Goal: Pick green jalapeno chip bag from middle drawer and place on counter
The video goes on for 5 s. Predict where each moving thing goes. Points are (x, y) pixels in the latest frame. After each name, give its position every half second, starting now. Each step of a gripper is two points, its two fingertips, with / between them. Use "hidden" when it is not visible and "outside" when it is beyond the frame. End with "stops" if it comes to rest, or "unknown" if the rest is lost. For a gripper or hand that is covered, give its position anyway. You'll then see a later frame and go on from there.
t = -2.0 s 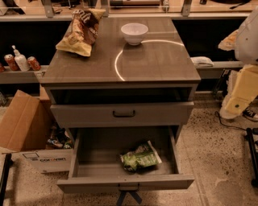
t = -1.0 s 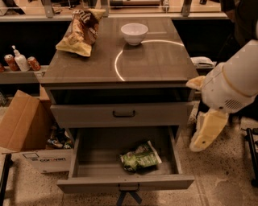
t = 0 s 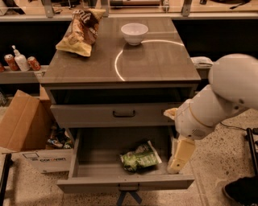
green jalapeno chip bag: (141, 158) (141, 158) (141, 158) (141, 158) (141, 158) (141, 158) (141, 158) (141, 158) (141, 158) (141, 158) (135, 157)
robot gripper: (164, 113)/(171, 171) (154, 126)/(160, 178) (144, 138)/(149, 185) (145, 139)/(150, 185) (150, 140)/(153, 183) (145, 138)/(149, 178) (140, 133)/(144, 171) (140, 134)/(144, 171) (141, 135)/(146, 170) (139, 135)/(145, 170) (136, 141)/(142, 168)

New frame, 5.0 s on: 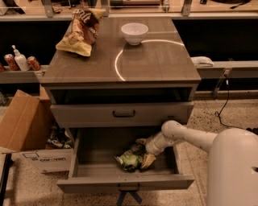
green jalapeno chip bag: (135, 157) (133, 158) (133, 159) (133, 158) (132, 157) (132, 158) (131, 159) (132, 161) (133, 163) (138, 153) (145, 138)
robot gripper: (136, 141)/(142, 168) (136, 144)/(141, 167) (139, 148)/(141, 164) (139, 149)/(140, 162) (139, 150)/(140, 159) (139, 151)/(140, 160) (139, 153)/(141, 162) (139, 155)/(141, 163) (141, 155)/(143, 163) (146, 146)/(148, 155) (155, 130)/(158, 139)

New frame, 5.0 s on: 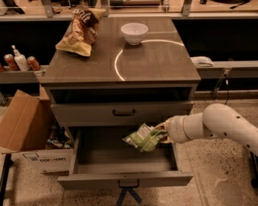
green jalapeno chip bag: (145, 138) (145, 132) (146, 121) (146, 102) (146, 89) (148, 79) (151, 64) (154, 55) (154, 50) (155, 49) (156, 53)
robot gripper: (155, 130)/(158, 139) (155, 123)/(159, 134) (156, 112)/(160, 123) (157, 92)/(161, 103) (157, 78)/(161, 89) (159, 69)/(163, 81) (163, 55)/(166, 67) (165, 46)/(169, 58) (166, 41)/(169, 54) (167, 35)/(169, 53) (168, 27)/(168, 61)

